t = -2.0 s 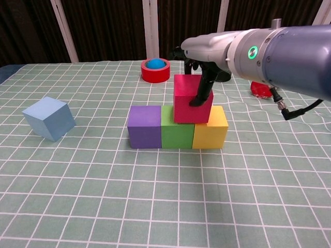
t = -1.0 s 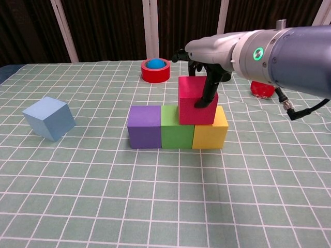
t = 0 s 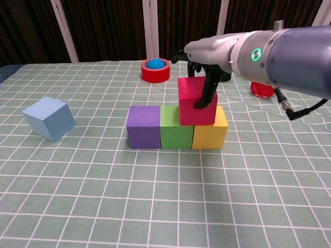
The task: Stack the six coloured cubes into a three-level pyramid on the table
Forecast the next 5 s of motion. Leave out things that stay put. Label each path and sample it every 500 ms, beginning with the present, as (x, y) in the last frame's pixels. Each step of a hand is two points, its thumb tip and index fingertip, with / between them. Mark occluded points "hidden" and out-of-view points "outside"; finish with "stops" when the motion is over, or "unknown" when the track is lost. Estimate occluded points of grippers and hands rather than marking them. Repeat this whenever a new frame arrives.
right robot hand: (196, 106)/(173, 63) (194, 105)/(171, 61) (192, 107)/(169, 62) (192, 107)/(170, 62) (194, 108)/(172, 64) (194, 108)/(172, 65) (195, 110)/(174, 70) (203, 115)/(179, 73) (243, 110)/(216, 66) outside outside

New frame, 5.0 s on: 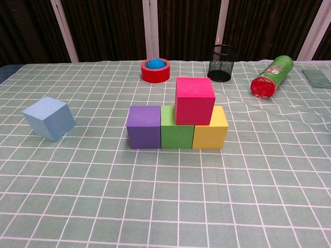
light blue cube: (50, 119) (50, 119) (50, 119) (50, 119) (51, 118) (54, 116) (54, 116) (54, 116) (54, 116) (54, 113) (52, 91)
left robot hand: outside outside (15, 109)/(43, 54) (31, 121)/(59, 72) (38, 121)/(66, 77) (52, 119)/(77, 78) (40, 121)/(65, 79) (43, 122)/(70, 82) (43, 119)/(71, 83) (44, 116)/(70, 77) (41, 93)/(67, 51)

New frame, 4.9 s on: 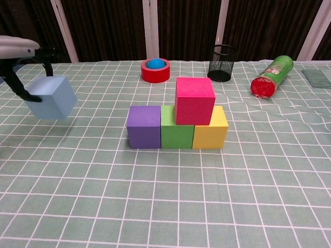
light blue cube: (51, 98) (68, 74) (107, 73) (128, 85) (133, 91) (138, 96) (144, 96) (148, 98) (151, 96) (155, 98) (155, 99)
left robot hand: (40, 100)/(65, 58) (58, 74)/(88, 30) (100, 71)/(129, 26) (124, 83)/(151, 42) (130, 90)/(155, 50) (137, 95)/(157, 54) (143, 96)/(162, 55) (149, 98)/(165, 57) (152, 97)/(167, 56) (154, 99)/(169, 57) (155, 100)/(169, 58)

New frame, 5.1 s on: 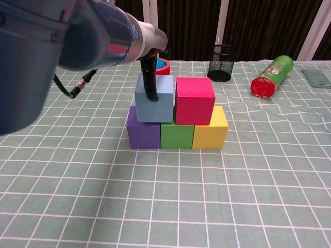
left robot hand: (155, 100)/(169, 58) (156, 102)/(170, 60) (156, 102)/(170, 60) (156, 103)/(170, 61) (156, 104)/(170, 62) (155, 106)/(170, 61) (149, 89)/(160, 40) (91, 88)/(104, 38) (0, 109)/(21, 59) outside outside

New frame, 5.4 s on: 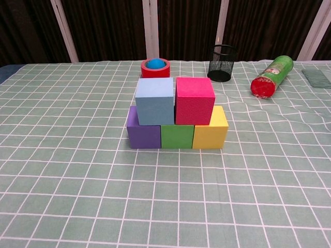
light blue cube: hidden hidden hidden (316, 57) (251, 54) (223, 64) (210, 63) (191, 60) (184, 63) (181, 66) (181, 65)
right robot hand: outside outside outside (318, 61)/(308, 13) (256, 59)/(233, 11) (223, 68)/(206, 26) (209, 66)/(198, 24) (188, 64)/(178, 22) (181, 67)/(173, 26) (178, 70)/(170, 29) (178, 69)/(170, 29)

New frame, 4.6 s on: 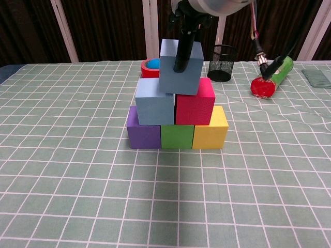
light blue cube: (181, 66) (180, 66) (178, 68) (176, 69) (175, 67) (176, 70) stops
right robot hand: (177, 70)/(170, 30) (177, 69)/(169, 29) (175, 72)/(167, 32) (174, 73)/(166, 33) (172, 71)/(165, 32) (173, 75)/(167, 35) (172, 78)/(164, 38) (170, 77)/(161, 39) (229, 71)/(216, 31) (303, 65)/(286, 22) outside

